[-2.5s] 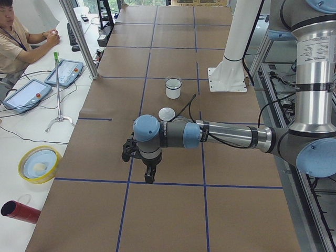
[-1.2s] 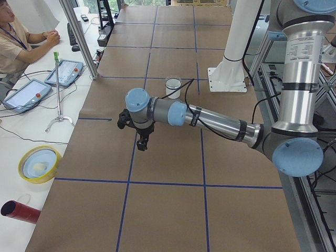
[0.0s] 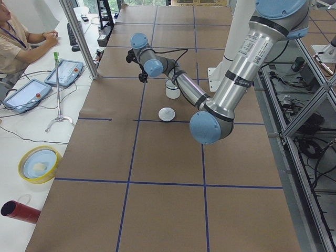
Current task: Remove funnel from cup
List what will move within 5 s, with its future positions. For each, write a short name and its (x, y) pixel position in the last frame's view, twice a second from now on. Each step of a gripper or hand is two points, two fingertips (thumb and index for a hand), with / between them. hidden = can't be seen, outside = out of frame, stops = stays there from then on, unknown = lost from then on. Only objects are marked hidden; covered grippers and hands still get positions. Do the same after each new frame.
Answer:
clear glass funnel: (173, 82) (173, 82) (173, 82) (173, 82) (173, 82) (172, 81) (168, 76) (157, 75) (140, 75) (131, 82) (127, 92)
human hand on the left: (52, 35)/(56, 35) (52, 35)/(56, 35) (53, 35)/(57, 35) (40, 29)/(41, 28) (23, 23)/(22, 20) (10, 18)/(7, 14) (9, 21)/(5, 17) (9, 22)/(4, 18) stops
robot's left gripper: (146, 82)/(153, 71) (142, 85)/(148, 74) (164, 78)/(164, 67) (170, 80)/(170, 71) (173, 81)/(172, 75) (174, 80)/(174, 77) (173, 75)/(173, 75) (159, 67)/(159, 66) (138, 66)/(138, 65) (124, 76)/(124, 75) (120, 92)/(120, 92)

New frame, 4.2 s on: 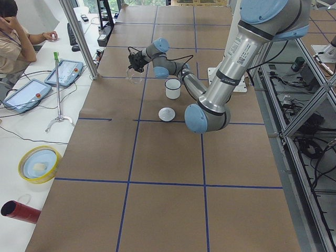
clear glass funnel: (134, 76) (130, 85) (125, 95) (123, 100) stops
robot's left gripper: (132, 68)/(132, 67) (122, 82)/(122, 81) (120, 94)/(119, 93) (121, 95)/(116, 86) (131, 92)/(128, 79) (142, 89)/(145, 77) (155, 105)/(158, 94) (165, 112)/(166, 102) (166, 114)/(167, 104) (166, 116)/(167, 106) (166, 115)/(167, 107)

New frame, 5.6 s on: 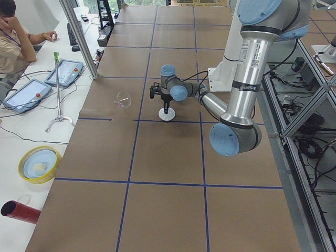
white round lid: (166, 114) (164, 106) (163, 99) (166, 92) (168, 85) (170, 80) (171, 81) (173, 82) stops
robot's left gripper: (167, 114)/(167, 109) (165, 107)/(166, 104) (163, 87)/(164, 84) (168, 75)/(167, 71) (169, 78)/(168, 75) (170, 80)/(169, 77) (171, 81)/(171, 77) (173, 81)/(173, 78) stops

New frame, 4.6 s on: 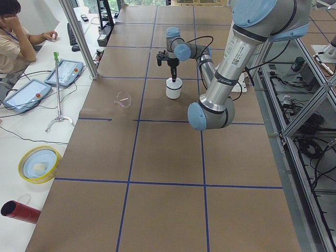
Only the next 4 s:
robot's left gripper: (174, 82)/(174, 79) (174, 83)/(174, 80) (173, 83)/(173, 76) (157, 86)/(161, 77) (142, 120)/(149, 108) (147, 178)/(155, 160) (151, 192)/(159, 173) (151, 189)/(155, 170) (147, 187)/(152, 167)

